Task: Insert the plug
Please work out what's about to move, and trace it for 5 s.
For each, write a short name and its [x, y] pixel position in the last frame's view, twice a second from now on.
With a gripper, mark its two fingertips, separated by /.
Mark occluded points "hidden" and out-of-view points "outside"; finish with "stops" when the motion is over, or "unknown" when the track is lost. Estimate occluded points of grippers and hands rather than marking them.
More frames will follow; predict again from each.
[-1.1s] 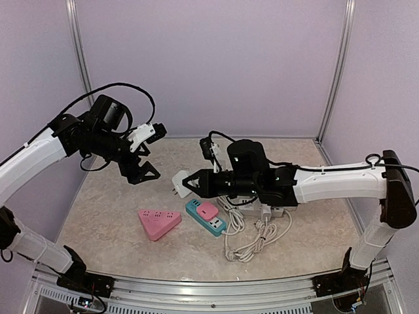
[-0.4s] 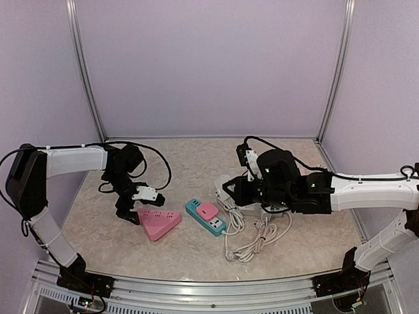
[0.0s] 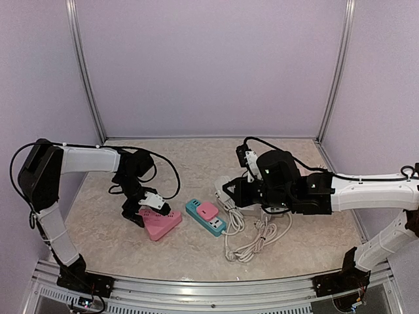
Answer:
white plug adapter: [224, 187] [224, 187] [226, 192] [191, 208] [174, 231] [176, 239] stops
pink triangular power strip: [159, 222] [171, 248] [180, 258] stops
robot's left gripper: [154, 209]/[142, 227] [166, 234]/[153, 249] [175, 239]/[161, 261] [123, 176]/[127, 204] [136, 207]/[142, 234] [153, 217]/[156, 237] [158, 229]/[160, 246] [165, 233]/[166, 247] [166, 232]/[168, 244] stops
robot's right gripper: [224, 188]/[227, 187] [224, 188]/[228, 187] [226, 192]/[229, 191] [195, 205]/[197, 202] [173, 235]/[174, 232] [174, 243]/[175, 240] [175, 239]/[176, 236] stops

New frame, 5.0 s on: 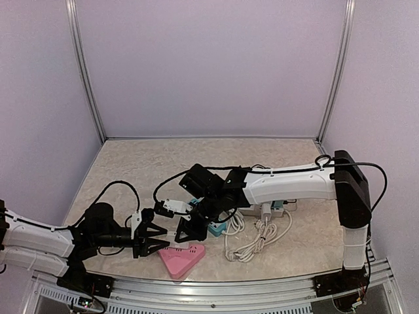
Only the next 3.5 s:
robot's left gripper: [166, 231]/[169, 243] [166, 231]/[169, 243] [166, 228]/[169, 241] [165, 227]/[168, 242] [165, 225]/[168, 240] [164, 222]/[168, 240] [161, 217]/[166, 241] [100, 165]/[119, 172]
robot's right gripper: [177, 241]/[178, 238] [178, 242]/[179, 239] [178, 243]/[179, 240] [179, 243]/[180, 240] [178, 245]/[179, 242] [181, 251]/[185, 241] [182, 250]/[196, 226] [256, 169]/[283, 166]

